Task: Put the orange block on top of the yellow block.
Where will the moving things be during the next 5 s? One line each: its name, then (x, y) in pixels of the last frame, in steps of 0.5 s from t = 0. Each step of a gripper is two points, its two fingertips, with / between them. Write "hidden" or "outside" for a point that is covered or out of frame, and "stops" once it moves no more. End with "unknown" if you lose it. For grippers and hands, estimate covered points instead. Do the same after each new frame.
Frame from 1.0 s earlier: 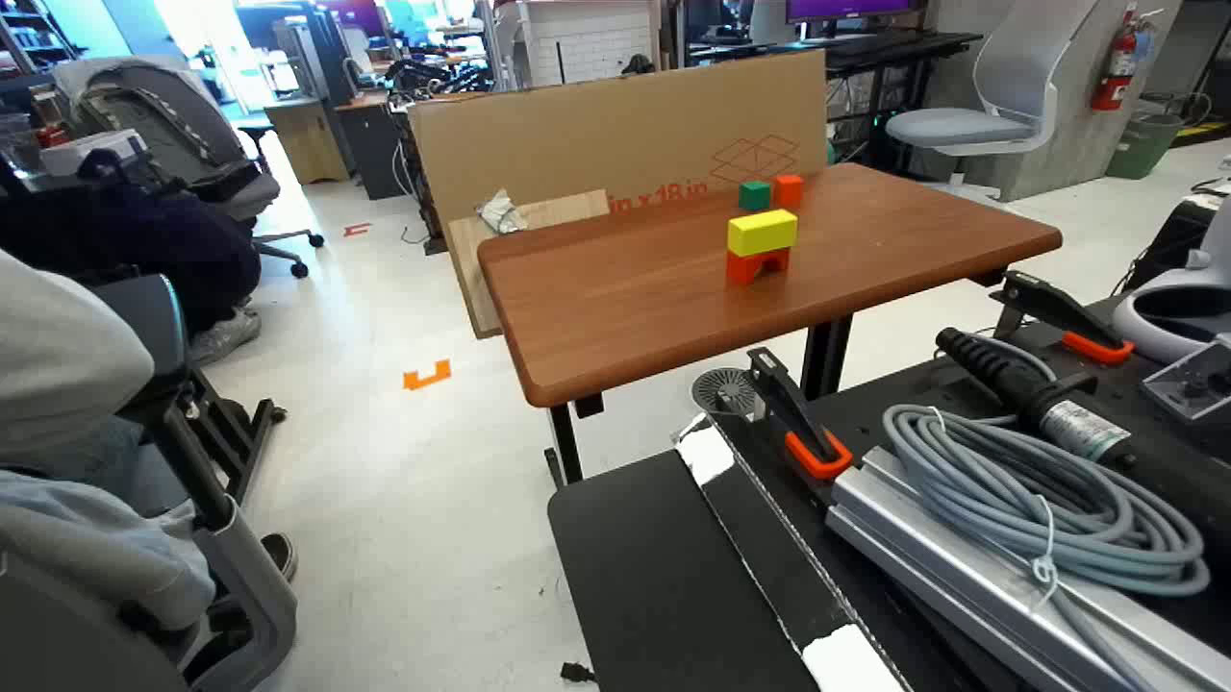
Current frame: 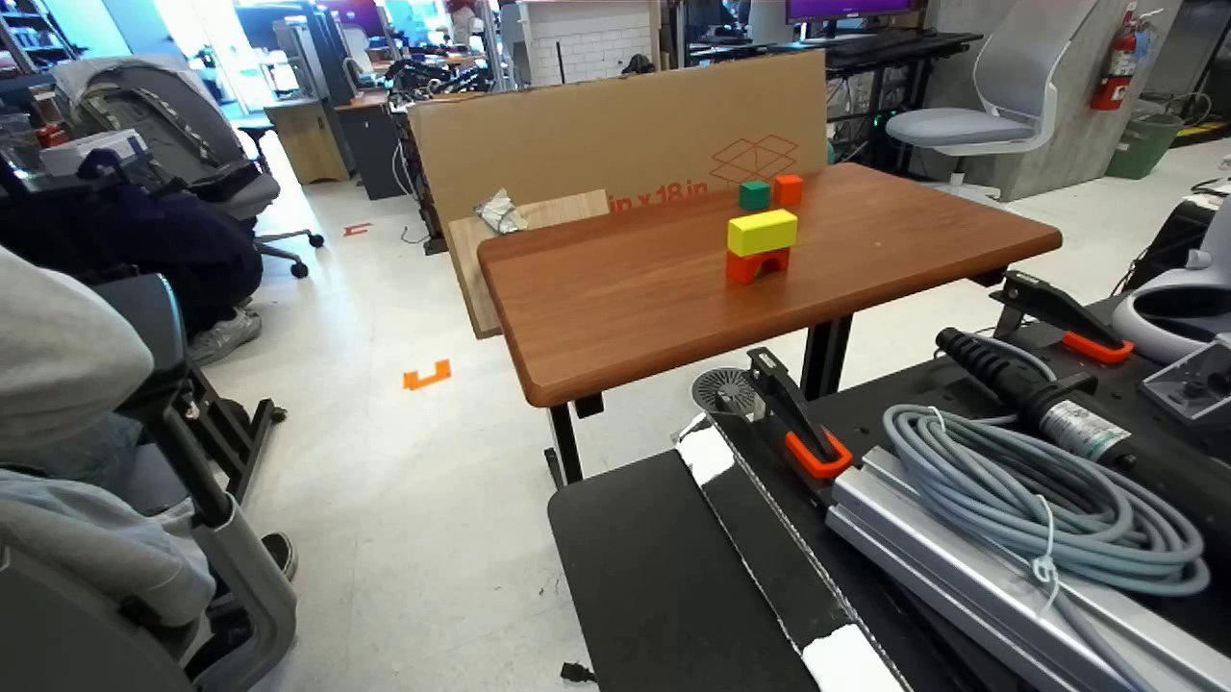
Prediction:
gripper: outside outside outside outside outside (887, 60)/(816, 71) (866, 117)/(801, 129) (853, 150)/(790, 157) (842, 157)/(780, 163) (838, 156)/(777, 162) (841, 166)/(780, 173)

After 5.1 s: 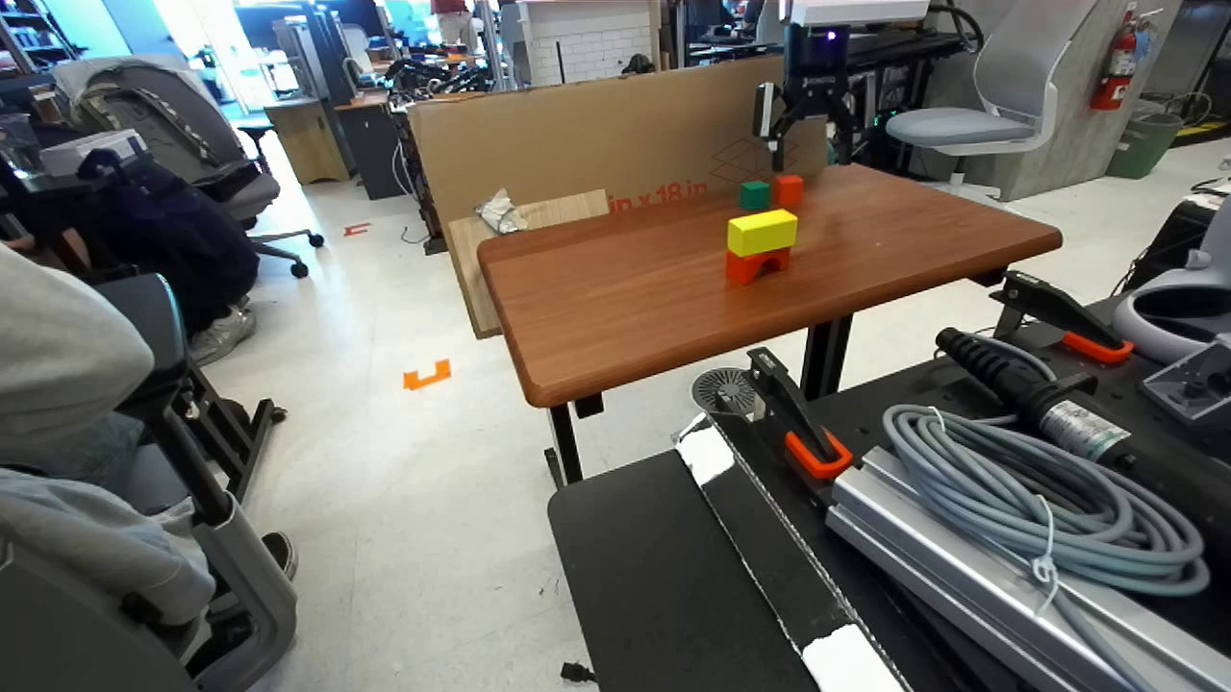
orange block: (787, 192) (787, 192) (787, 192) (794, 191) (798, 186) (785, 155) (766, 127) (775, 132) (771, 150) (767, 177) (764, 191)
gripper: (842, 168)/(781, 175) (837, 174)/(777, 182) (837, 176)/(776, 183) (831, 185)/(781, 192) (813, 192)/(792, 194) (801, 160)/(780, 165) (780, 130)/(756, 136) (793, 134)/(765, 138) (790, 152)/(761, 155) (786, 182)/(757, 186) (784, 192)/(754, 198)

